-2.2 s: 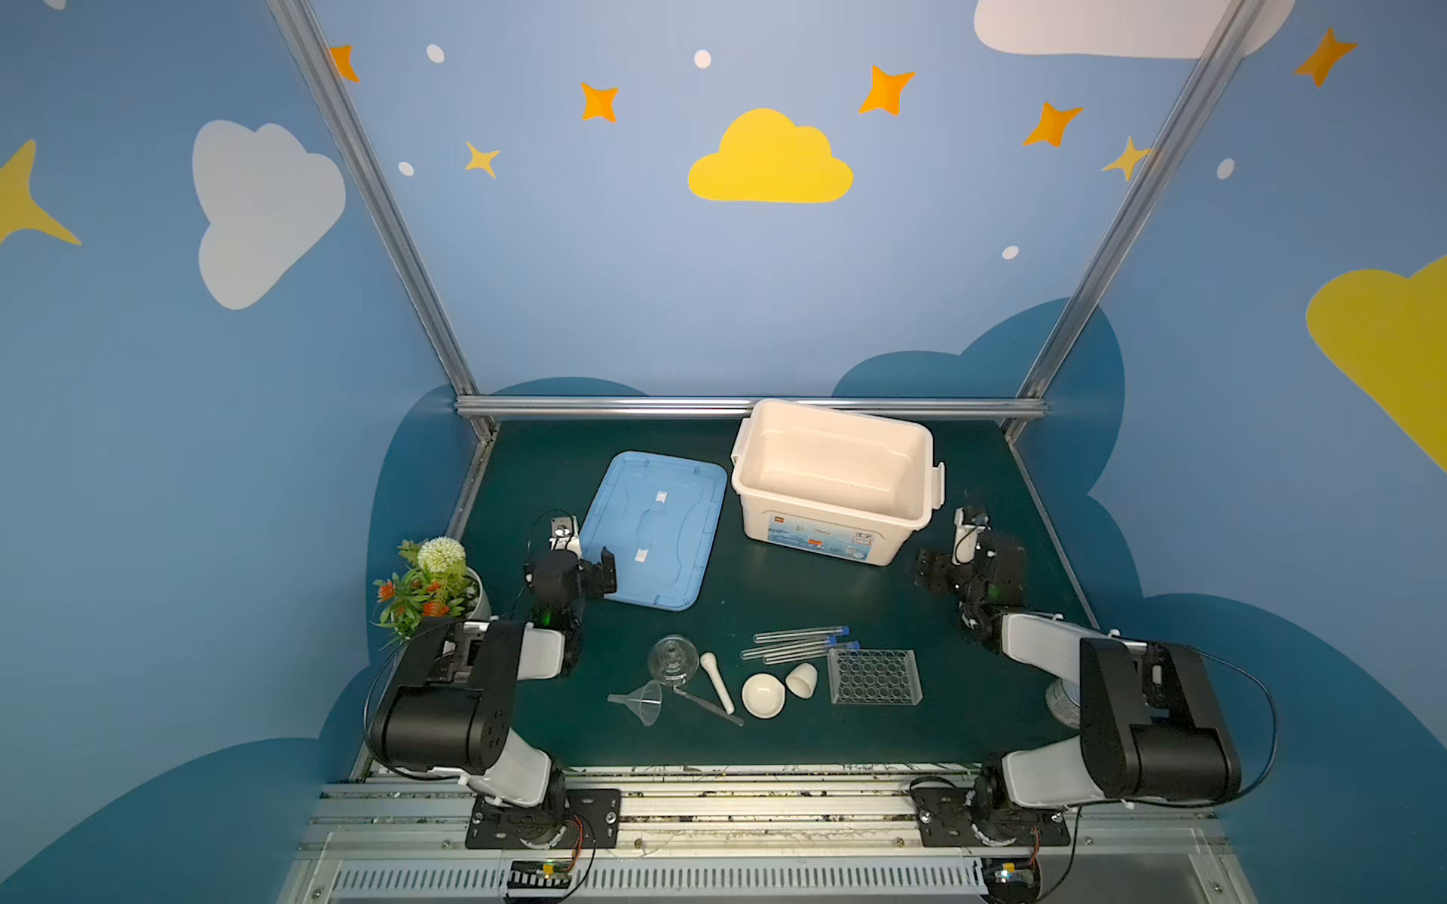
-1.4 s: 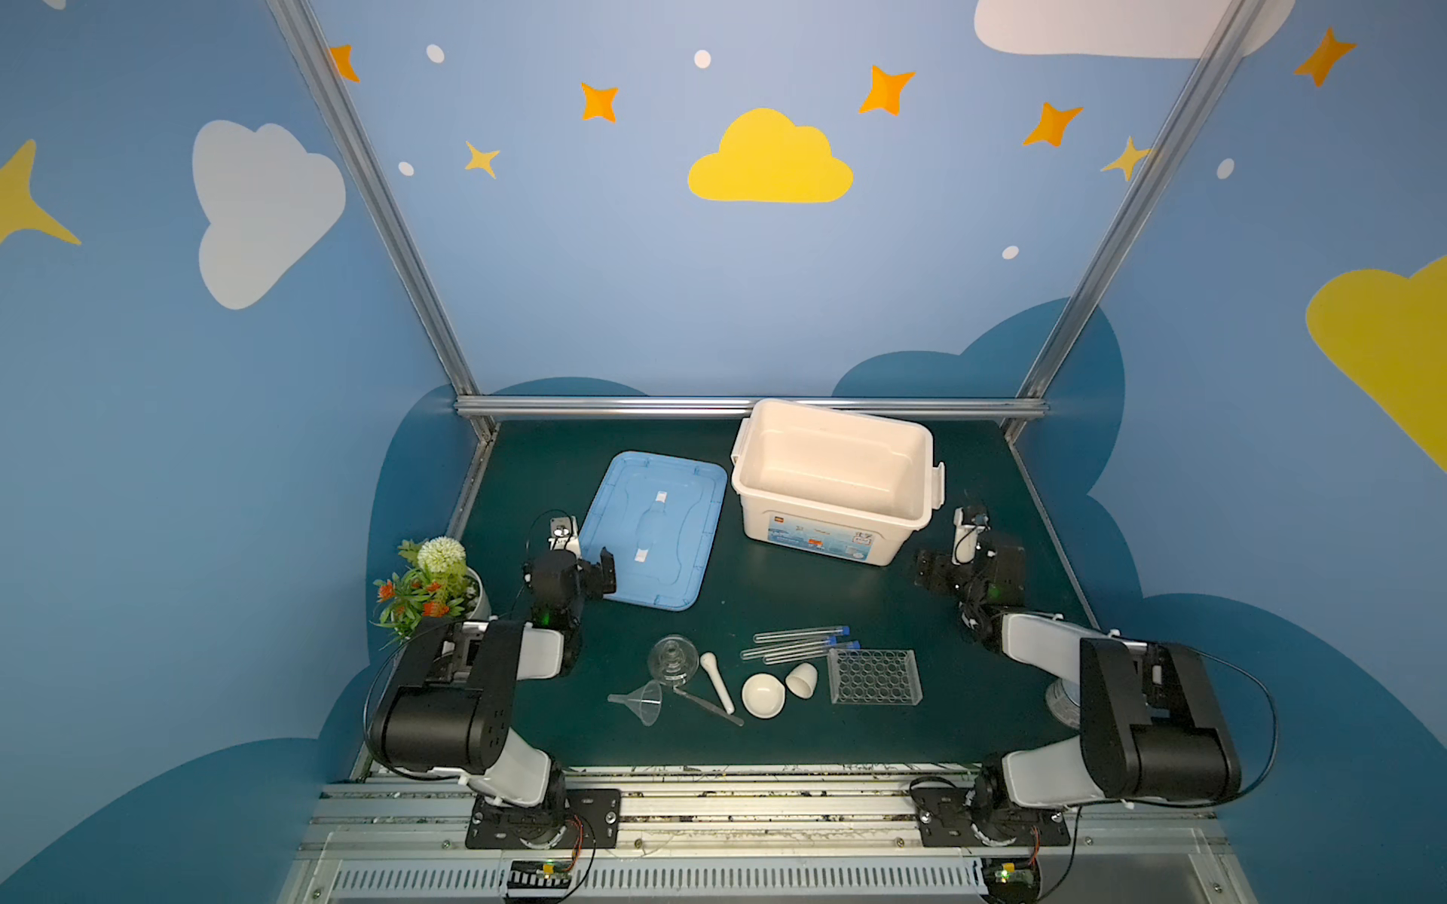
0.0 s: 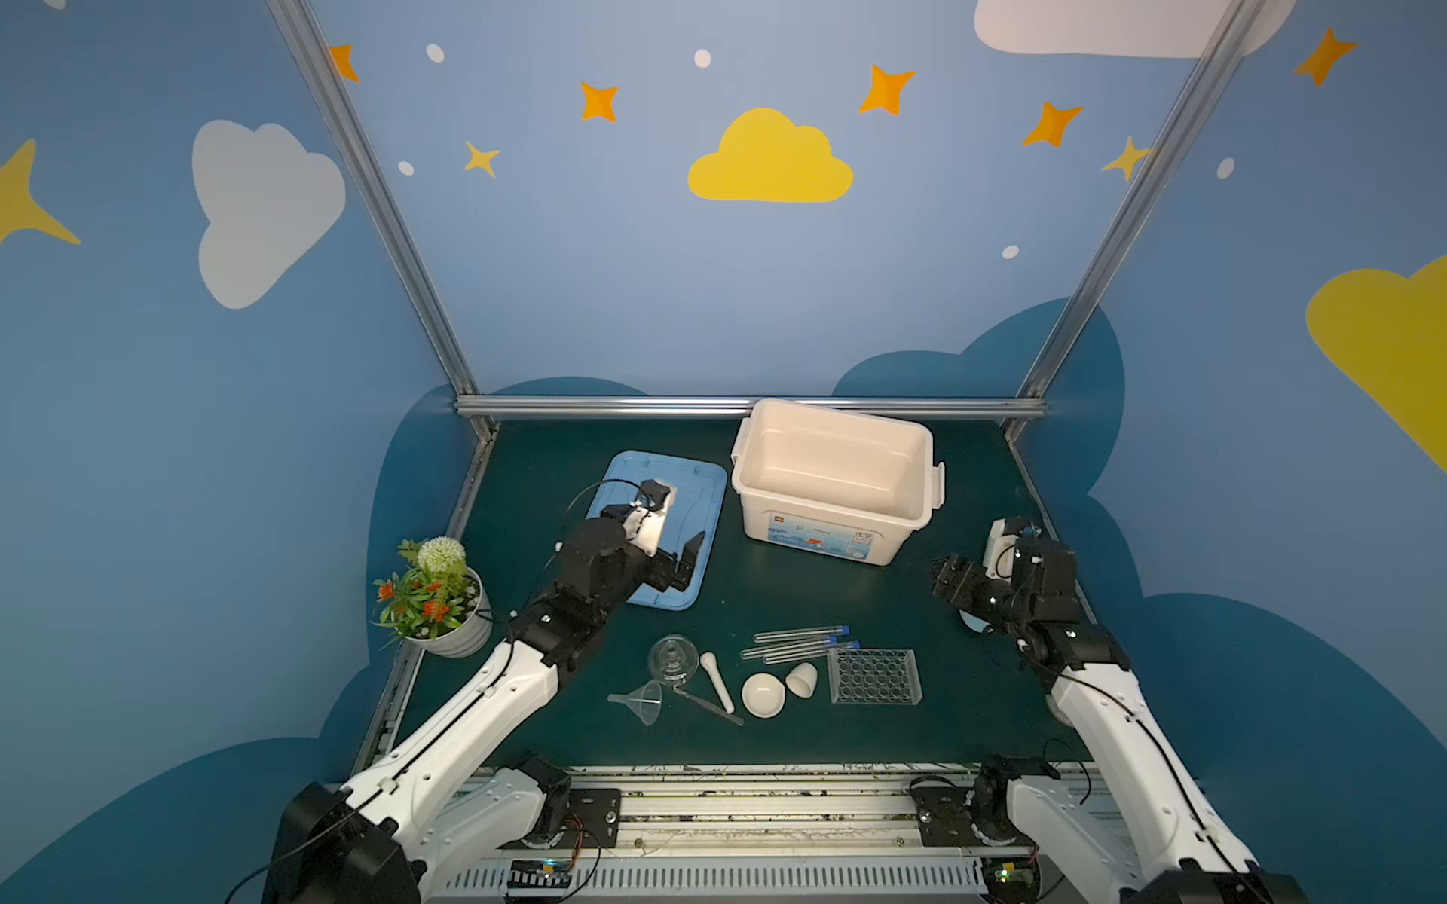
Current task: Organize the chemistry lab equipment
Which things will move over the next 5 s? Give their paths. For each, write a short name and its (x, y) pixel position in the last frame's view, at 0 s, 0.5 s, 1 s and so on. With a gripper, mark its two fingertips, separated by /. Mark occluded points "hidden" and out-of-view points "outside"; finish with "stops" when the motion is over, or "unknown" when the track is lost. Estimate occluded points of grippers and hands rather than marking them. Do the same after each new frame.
clear test tube rack: (873, 676) (873, 676) (873, 676) (874, 676) (876, 676) (878, 674) (882, 669) (895, 658) (899, 651) stops
robot's left gripper: (645, 506)/(700, 534) (769, 575)/(815, 616) (816, 654)/(858, 685) (841, 657)/(870, 672) (829, 664)/(854, 674) (832, 665)/(858, 674) (842, 653)/(866, 660) (858, 639)/(884, 646) (862, 628)/(889, 635) (862, 625)/(900, 638) (842, 592)/(892, 617)
robot's right gripper: (931, 566)/(970, 584) (910, 634)/(943, 657) (906, 657)/(933, 677) (907, 657)/(931, 675) (907, 659)/(930, 677) (903, 657)/(924, 673) (906, 654)/(925, 670) (920, 639)/(940, 657) (923, 621)/(944, 638) (919, 610)/(946, 631) (917, 608)/(950, 632)

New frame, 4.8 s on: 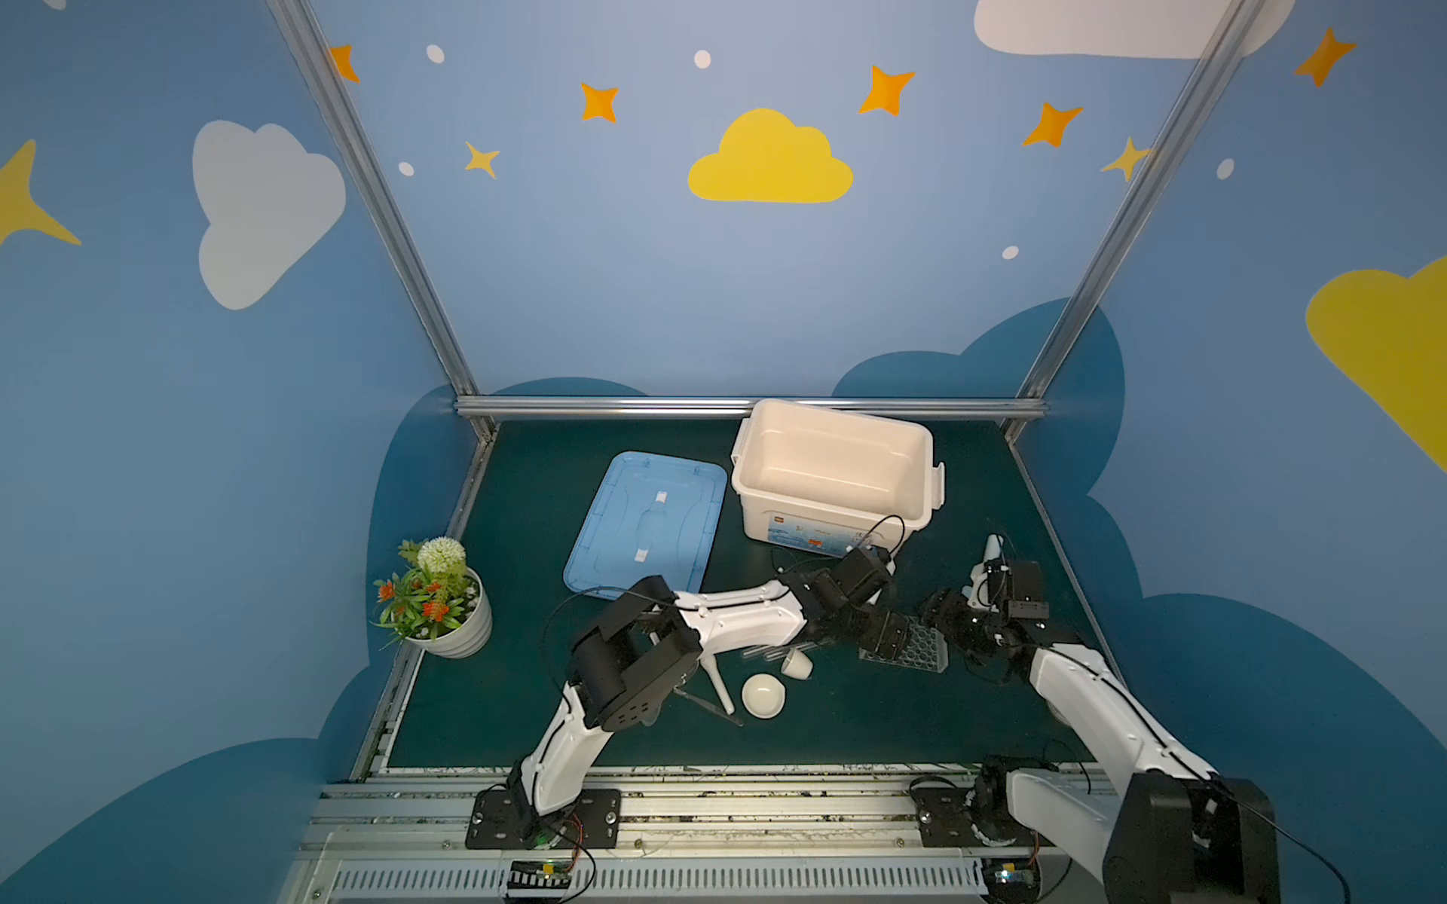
blue-capped test tube: hidden (798, 628) (798, 626) (798, 626) (798, 626) (798, 625) (798, 624) (796, 617) (794, 608) (791, 599) (810, 588)
robot's left gripper: (857, 614)/(905, 633) (802, 568)/(848, 600) (759, 578)/(793, 619) (761, 590)/(787, 628) (766, 598)/(789, 632) (767, 603)/(784, 630) (763, 605)/(779, 628) (765, 609)/(775, 622) (768, 611)/(772, 616) (770, 611)/(773, 615) (778, 603)/(781, 607)
robot's right gripper: (918, 608)/(948, 631) (915, 606)/(948, 630) (917, 602)/(950, 625) (917, 600)/(950, 623) (915, 601)/(949, 625) (915, 602)/(949, 626) (916, 602)/(950, 626) (919, 599)/(952, 624) (920, 600)/(953, 624) (915, 600)/(946, 624) (898, 582)/(922, 603)

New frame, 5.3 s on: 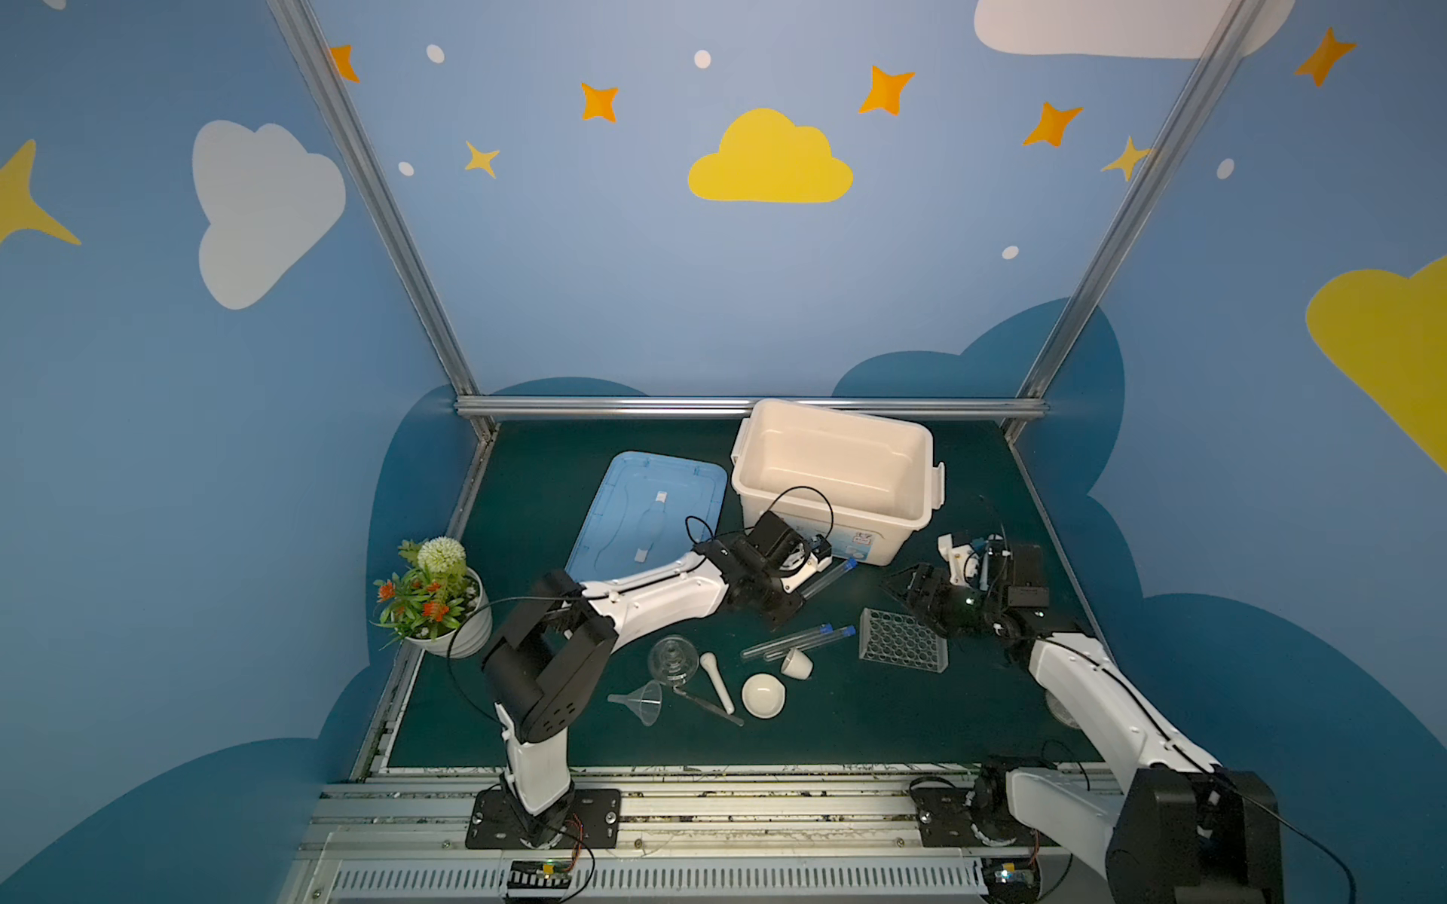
blue-capped test tube: (821, 581) (833, 589) (845, 597) (855, 603) (856, 604) (861, 608) (874, 607) (896, 601) (931, 598) stops
robot's left gripper: (791, 600)/(794, 604) (807, 612)/(810, 616) (819, 616)/(822, 621) (819, 622)/(822, 626) (825, 621)/(827, 625) (831, 624)/(834, 629) (833, 625)/(838, 633) (821, 604)/(843, 633) (786, 587)/(815, 615) (780, 585)/(812, 614) (765, 586)/(807, 621)
robot's right gripper: (882, 582)/(903, 602) (871, 566)/(885, 584) (872, 571)/(884, 586) (874, 575)/(883, 587) (875, 581)/(881, 589) (878, 581)/(883, 587) (882, 582)/(884, 587) (896, 590)/(900, 594) (956, 562)/(962, 564) (961, 570)/(968, 571) (949, 570)/(957, 571)

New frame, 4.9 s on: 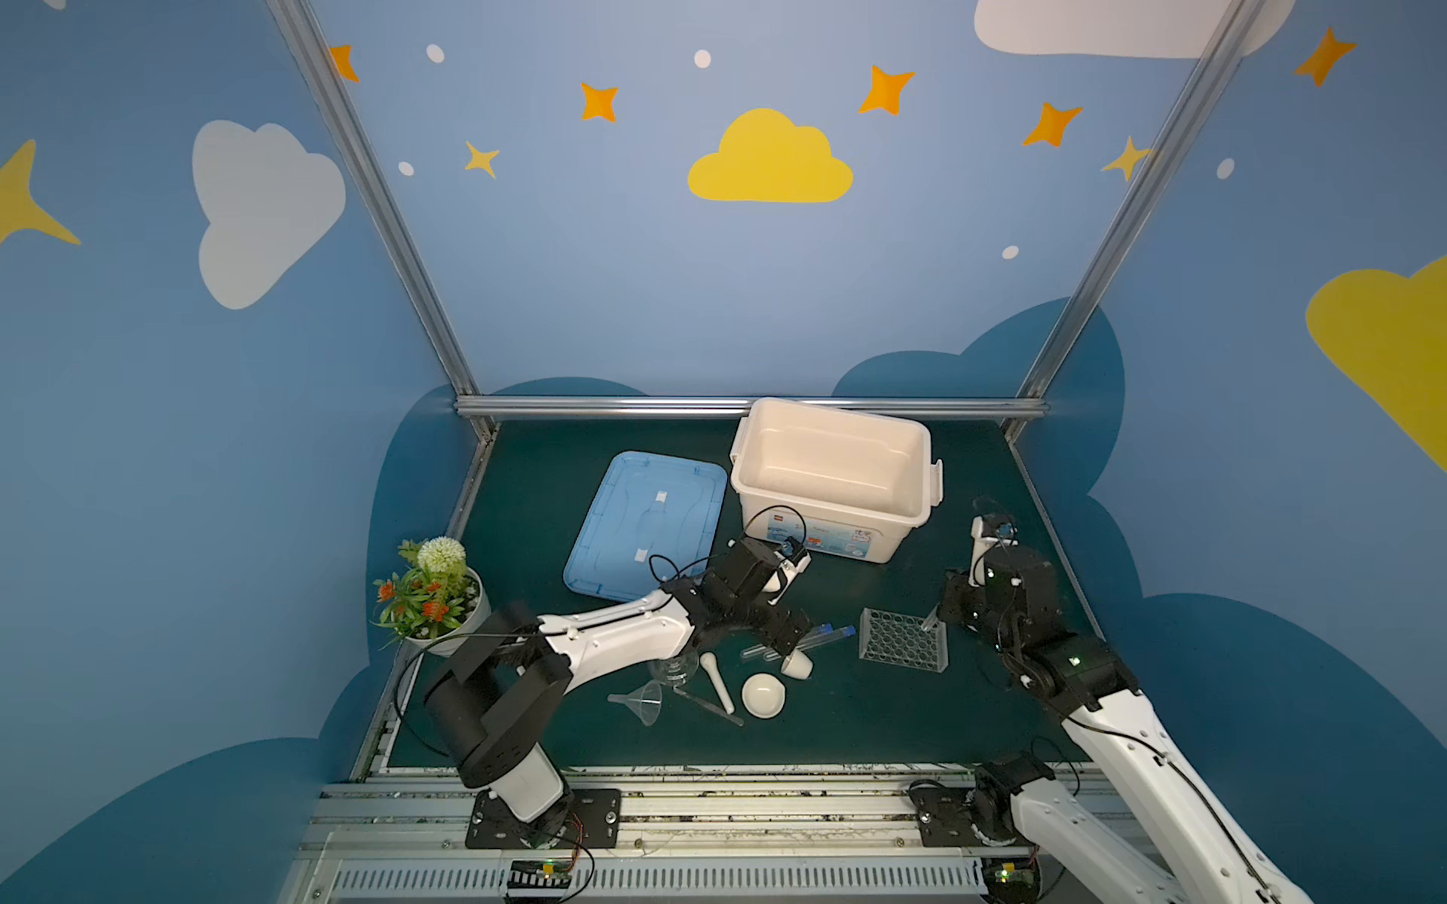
robot's left gripper: (767, 588)/(808, 623) (763, 582)/(805, 617) (763, 582)/(805, 617) (763, 582)/(805, 617) (763, 582)/(805, 617) (761, 585)/(804, 619) (758, 590)/(801, 625) (750, 601)/(788, 633) (746, 609)/(778, 639) (750, 618)/(774, 641) (751, 621)/(771, 641)
robot's right gripper: (950, 571)/(958, 572) (945, 569)/(952, 570) (942, 570)/(950, 571) (945, 569)/(952, 570) (943, 572)/(950, 573) (935, 578)/(946, 580) (926, 580)/(952, 583) (918, 579)/(960, 583) (922, 569)/(966, 576) stops

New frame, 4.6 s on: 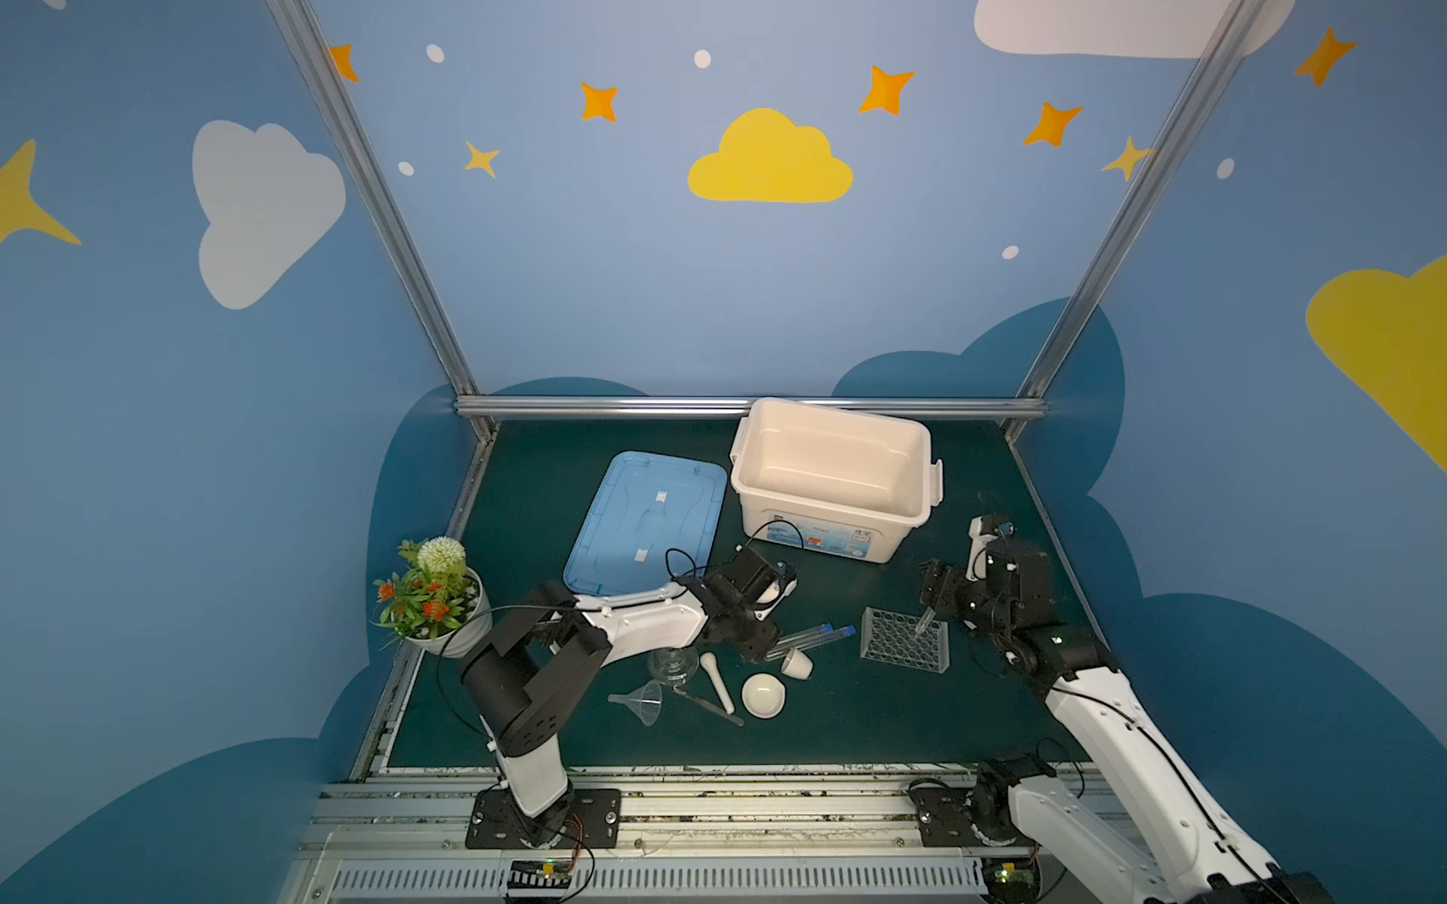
blue-capped test tube: (787, 642) (787, 640) (785, 636) (783, 630) (780, 624) (780, 619) (778, 612) (782, 612) (798, 604) (813, 595) (825, 587)
robot's left gripper: (750, 619)/(773, 641) (751, 622)/(771, 641) (752, 627)/(769, 644) (757, 625)/(771, 639) (759, 624)/(769, 633) (762, 623)/(769, 630) (764, 623)/(768, 627) (767, 622)/(771, 626) (777, 600)/(782, 605) (795, 595)/(799, 601) (801, 598)/(805, 604)
robot's right gripper: (922, 568)/(965, 579) (924, 567)/(967, 579) (926, 569)/(968, 582) (927, 569)/(969, 582) (928, 568)/(970, 582) (931, 567)/(972, 581) (930, 567)/(972, 581) (921, 554)/(960, 566) (879, 544)/(910, 554) (857, 549)/(879, 558) (852, 547)/(869, 556)

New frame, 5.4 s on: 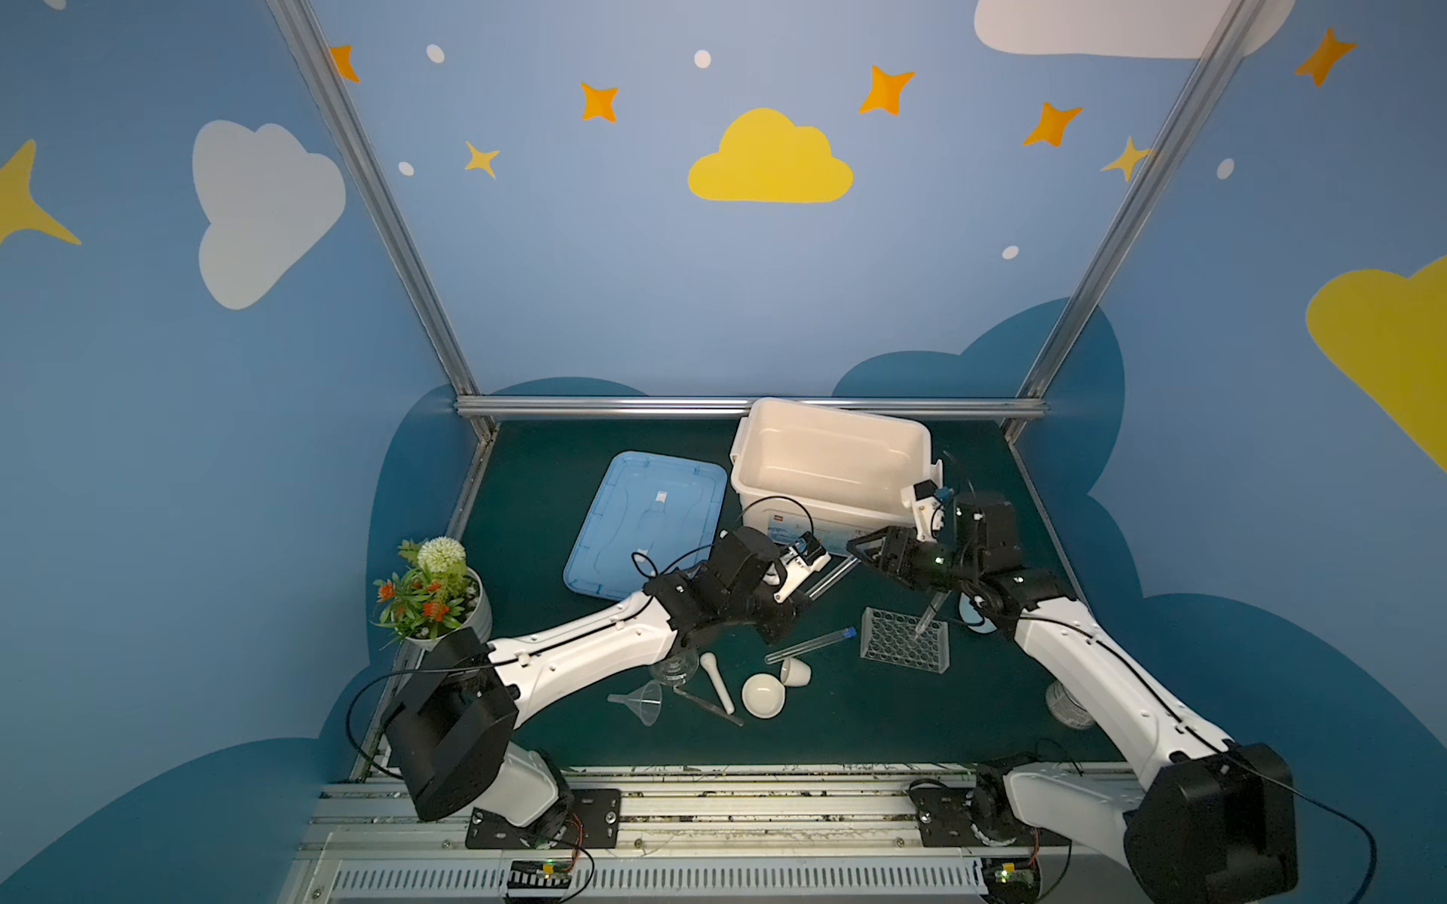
blue-capped test tube: (825, 585) (825, 583) (826, 583) (840, 587) (874, 594) (901, 599) (911, 602) stops
robot's left gripper: (802, 594)/(807, 600) (806, 591)/(810, 597) (807, 591)/(812, 597) (792, 576)/(817, 605) (759, 570)/(802, 610) stops
robot's right gripper: (849, 545)/(863, 554) (848, 542)/(856, 548) (849, 544)/(853, 546) (855, 548)/(859, 550) (899, 550)/(905, 551) (912, 559)/(919, 559) (920, 565)/(928, 565) (920, 565)/(928, 565) (921, 563)/(928, 563) (919, 571)/(926, 572) (916, 573)/(923, 574)

